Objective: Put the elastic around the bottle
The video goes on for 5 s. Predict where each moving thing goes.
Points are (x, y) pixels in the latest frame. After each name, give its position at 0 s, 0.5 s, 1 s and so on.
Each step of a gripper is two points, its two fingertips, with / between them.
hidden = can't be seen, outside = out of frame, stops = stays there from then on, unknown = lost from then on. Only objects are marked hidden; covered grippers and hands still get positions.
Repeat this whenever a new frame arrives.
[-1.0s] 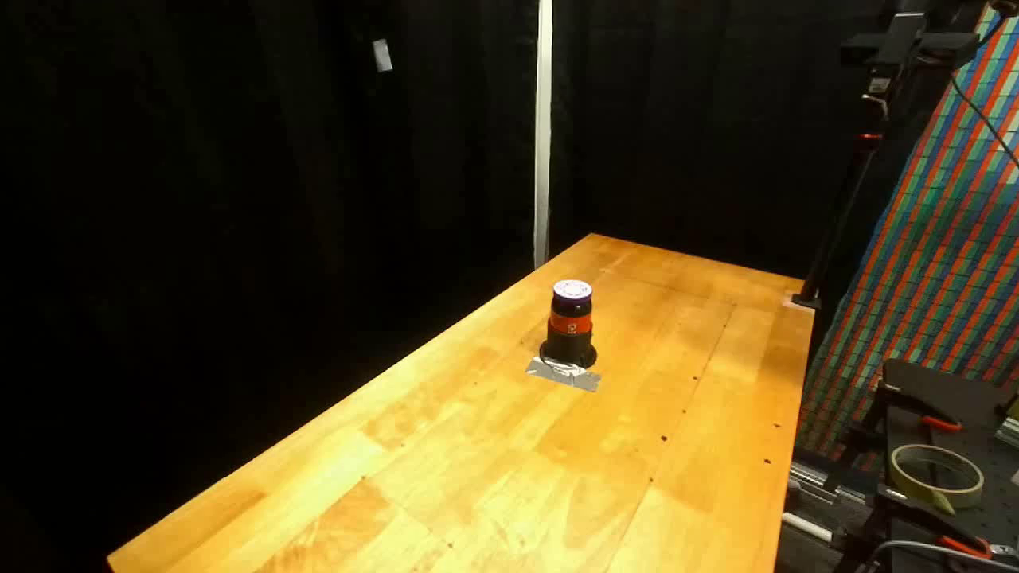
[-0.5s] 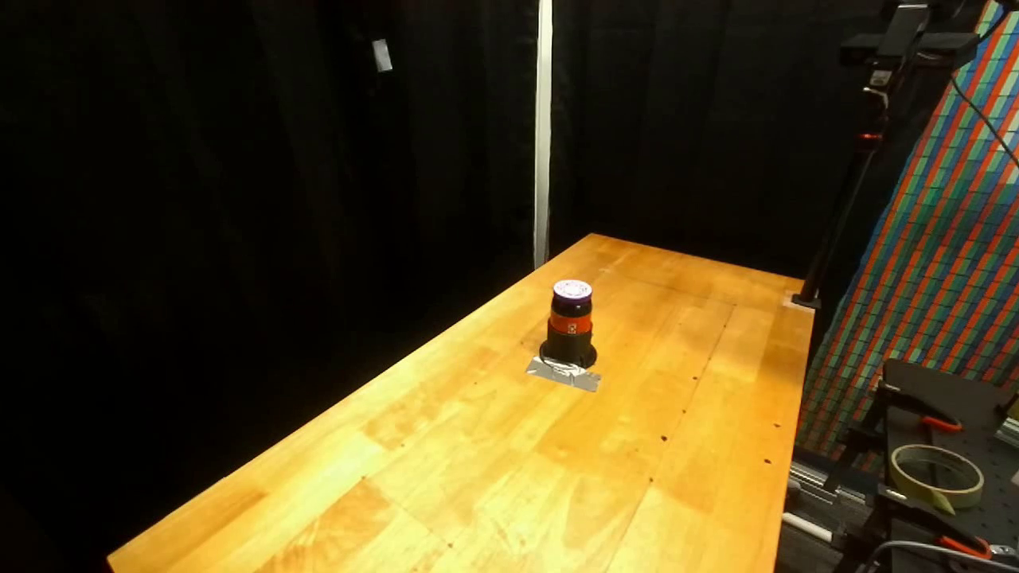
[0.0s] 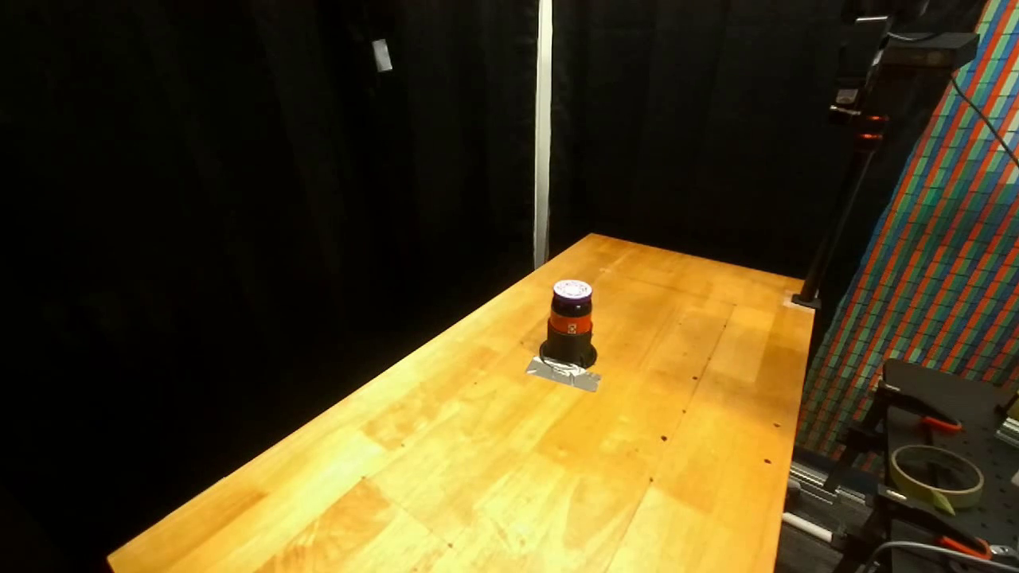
white elastic band: (845, 111) (750, 159) (670, 199) (594, 236) (577, 257) (569, 278) (566, 285) (565, 292) stops
gripper: (844, 126)/(838, 125) (760, 156)/(746, 169) (671, 199)/(645, 224) (605, 230)/(573, 255) (591, 251)/(559, 274) (582, 276)/(551, 299) (577, 282)/(547, 304) (578, 286)/(547, 308) stops

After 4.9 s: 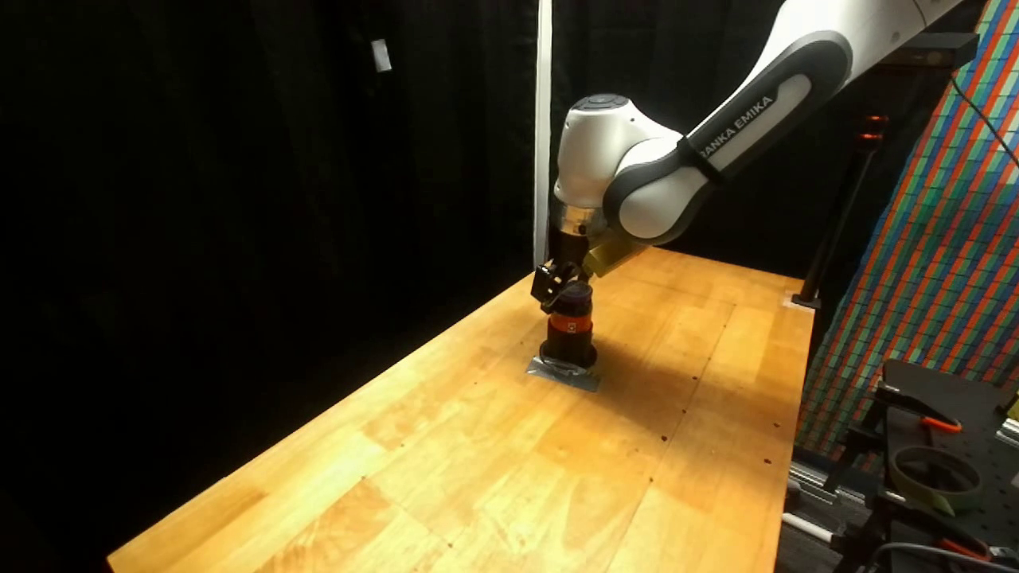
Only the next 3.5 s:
white elastic band: (564, 294) (574, 297) (584, 303) (585, 306) (581, 306) (578, 305) stops
gripper: (579, 290)/(547, 311) (588, 296)/(556, 316) (612, 300)/(583, 322) (619, 309)/(602, 324) (604, 312)/(603, 313) (599, 310)/(598, 310) (602, 311)/(602, 312) (605, 299)/(605, 299)

